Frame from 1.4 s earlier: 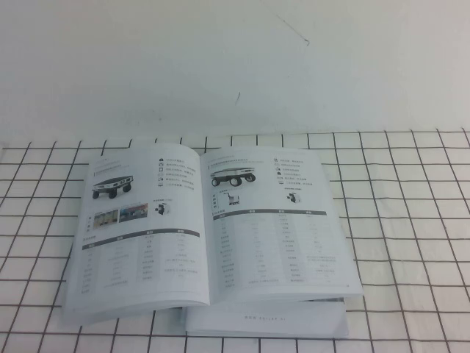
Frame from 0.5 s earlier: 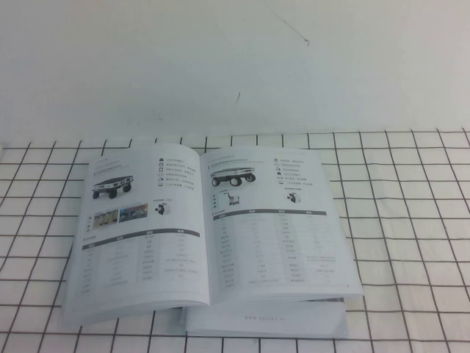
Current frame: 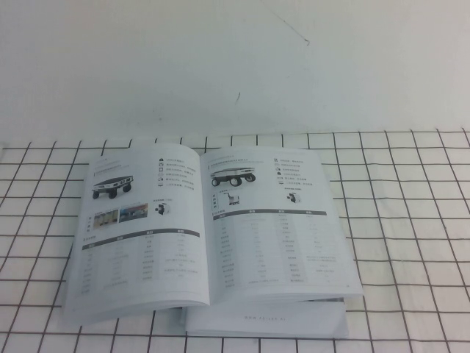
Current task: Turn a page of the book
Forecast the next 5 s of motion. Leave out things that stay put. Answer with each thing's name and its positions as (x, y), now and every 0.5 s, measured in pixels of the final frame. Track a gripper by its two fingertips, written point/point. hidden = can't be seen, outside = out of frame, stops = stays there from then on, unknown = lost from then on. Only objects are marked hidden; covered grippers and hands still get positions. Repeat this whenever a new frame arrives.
printed book page: (276, 223) (276, 223) (276, 223) (276, 223) (276, 223) (276, 223) (276, 222) (274, 220) (267, 214) (259, 202) (267, 195)
robot's left gripper: outside outside outside (48, 197)/(48, 197) (147, 211)/(147, 211) (195, 229)/(195, 229) (193, 253)/(193, 253) stops
robot's right gripper: outside outside outside outside outside (392, 246)/(392, 246) (325, 215)/(342, 208) (319, 237)/(341, 232) (309, 240)/(331, 238) (292, 211)/(312, 212) (277, 194)/(294, 196)

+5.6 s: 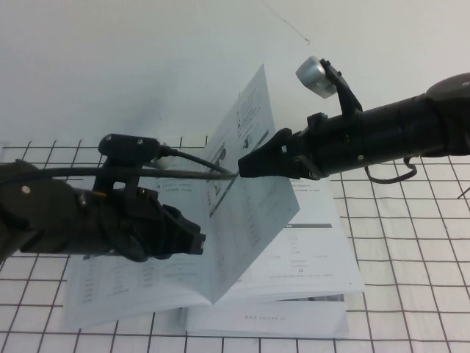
printed book page: (248, 188) (233, 186) (218, 184) (164, 178) (161, 184) (151, 202) (141, 220) (139, 225) (137, 229) stops
robot's left gripper: (197, 227)/(197, 227) (279, 304)/(279, 304) (265, 268)/(265, 268) (170, 247)/(170, 247) (207, 286)/(207, 286) (187, 257)/(187, 257) (170, 257)/(170, 257) (166, 273)/(166, 273) (143, 180)/(143, 180) (171, 277)/(171, 277) (1, 248)/(1, 248)
robot's right gripper: (243, 168)/(259, 170) (224, 170)/(240, 172) (204, 170)/(218, 173) (202, 156)/(214, 157) (269, 178)/(269, 177) (281, 233)/(281, 233) (285, 251)/(285, 251) (286, 261)/(287, 261) (300, 222)/(301, 221) (412, 171)/(412, 171) outside

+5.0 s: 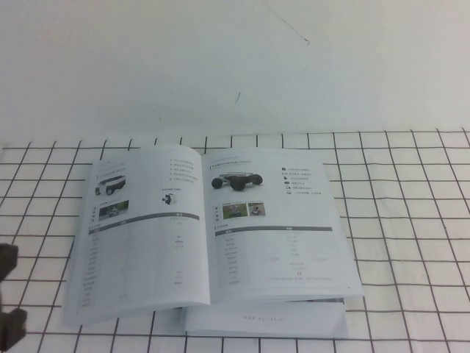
robot's left gripper: (1, 248)/(1, 248) outside (5, 299)/(6, 299) (11, 316)/(11, 316) outside outside stops

